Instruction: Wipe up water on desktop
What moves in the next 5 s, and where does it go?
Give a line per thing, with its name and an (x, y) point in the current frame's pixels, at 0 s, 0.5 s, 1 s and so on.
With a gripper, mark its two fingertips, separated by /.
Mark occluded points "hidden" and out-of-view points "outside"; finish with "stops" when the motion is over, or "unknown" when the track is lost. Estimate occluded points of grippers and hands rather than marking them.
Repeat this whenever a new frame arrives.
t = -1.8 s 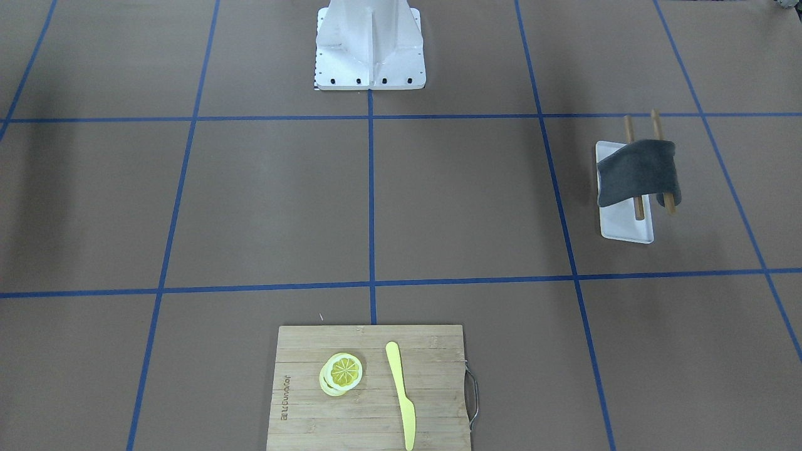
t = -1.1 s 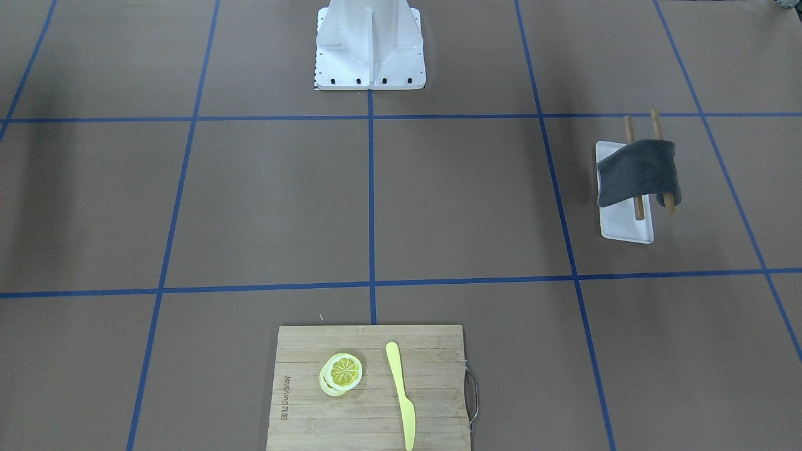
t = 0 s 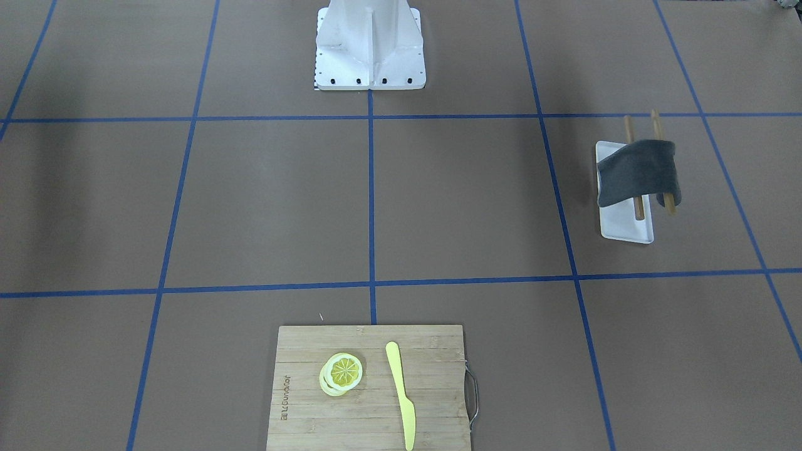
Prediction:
robot's left gripper: outside outside outside outside/(773, 142) (746, 162)/(706, 150) (707, 164)/(671, 151) (684, 165)/(667, 159) (676, 165)/(661, 159) (670, 165)/(656, 159) (665, 163)/(657, 160) (663, 160)/(662, 160)

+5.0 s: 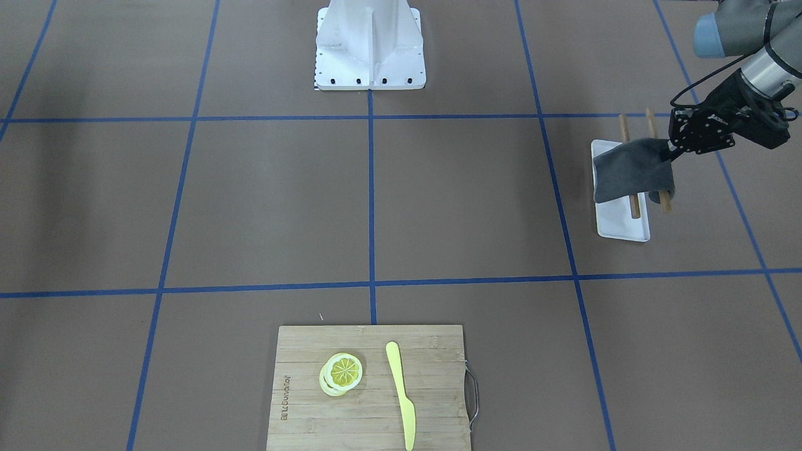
dark grey cloth: (634, 169) (653, 176) (651, 183) (647, 191) (586, 201) (490, 210) (438, 178) (388, 143) (359, 123) (356, 121) (345, 133)
robot's left gripper: (663, 160)/(662, 160) (689, 163)/(688, 162) (695, 165)/(694, 164) (667, 167)/(666, 166) (586, 179)/(585, 178) (501, 185)/(500, 184) (436, 158)/(435, 157) (389, 112)/(388, 112) (365, 96)/(364, 95) stops
robot's right gripper: outside outside outside outside (148, 148)/(93, 184) (282, 145)/(235, 176) (339, 128)/(299, 153) (350, 125)/(314, 148) (355, 121)/(321, 143) (349, 129)/(332, 140) (340, 135)/(339, 136)

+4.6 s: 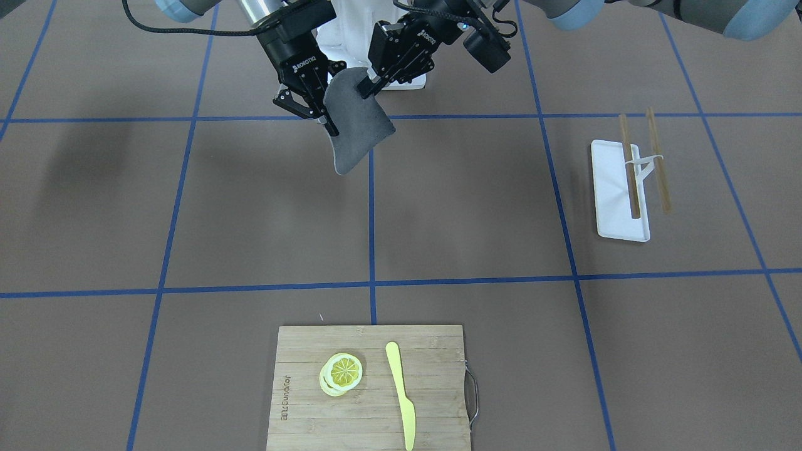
dark grey cloth: (356, 120) (342, 138) (328, 155) (304, 174) (237, 197) (170, 220) (122, 224) (83, 219) (40, 209) (21, 218) (60, 228)
robot's left gripper: (364, 95)/(363, 95) (366, 96)/(364, 96) (408, 118)/(379, 104) (487, 152)/(447, 135) (633, 174)/(588, 158) (770, 163)/(717, 148) outside/(798, 137) outside stops
robot's right gripper: (345, 133)/(337, 138) (339, 135)/(338, 136) (329, 142)/(328, 143) (301, 161)/(299, 162) (238, 196)/(236, 197) (145, 218)/(143, 218) (112, 215)/(110, 215) (59, 204)/(57, 205) outside outside (101, 243)/(99, 243)

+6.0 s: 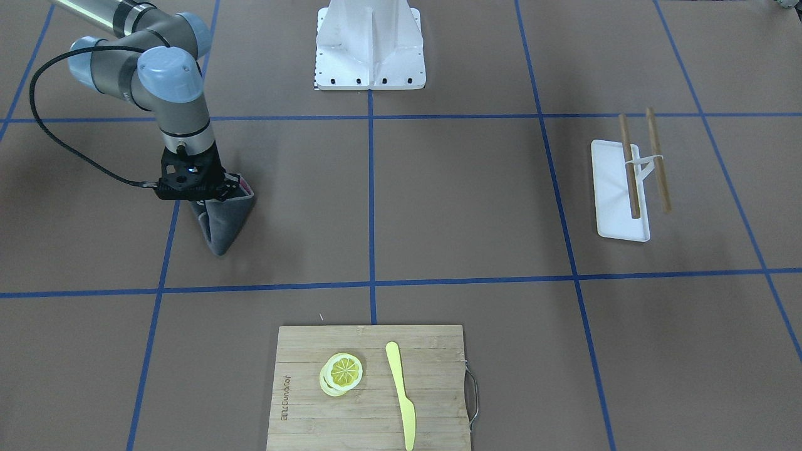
dark grey cloth: (223, 214) (174, 204) (125, 194) (75, 184) (173, 177) (284, 171) (246, 174) (208, 173) (170, 173) (132, 172) (180, 167)
robot's right gripper: (219, 214)/(218, 214) (105, 187)/(104, 187) (21, 169)/(19, 168) (57, 184)/(56, 184) (195, 185)/(193, 185) (285, 162)/(284, 162) (229, 163)/(228, 163) (129, 152)/(128, 152) (56, 145)/(54, 145) (92, 155)/(91, 155) (176, 158)/(175, 157)

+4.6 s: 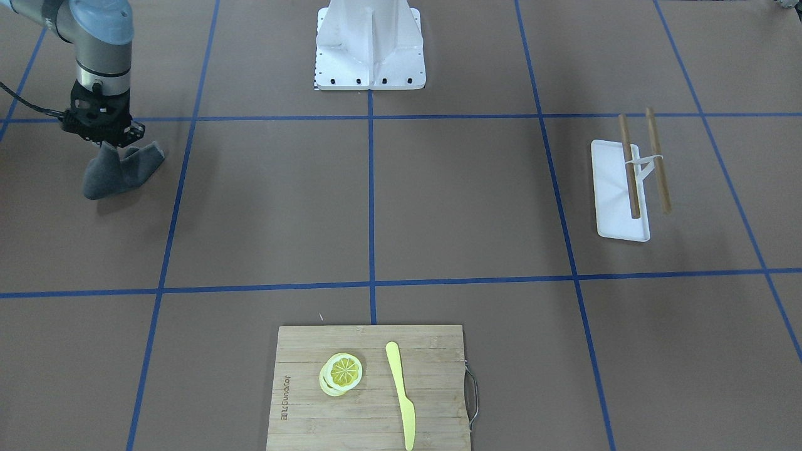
dark grey cloth: (123, 172) (198, 165) (237, 165) (198, 179) hidden hidden hidden hidden hidden hidden hidden
robot's right gripper: (111, 158)/(109, 157) (199, 155)/(198, 155) (269, 141)/(268, 141) (226, 149)/(225, 149) (64, 162)/(62, 162) outside outside outside outside outside outside

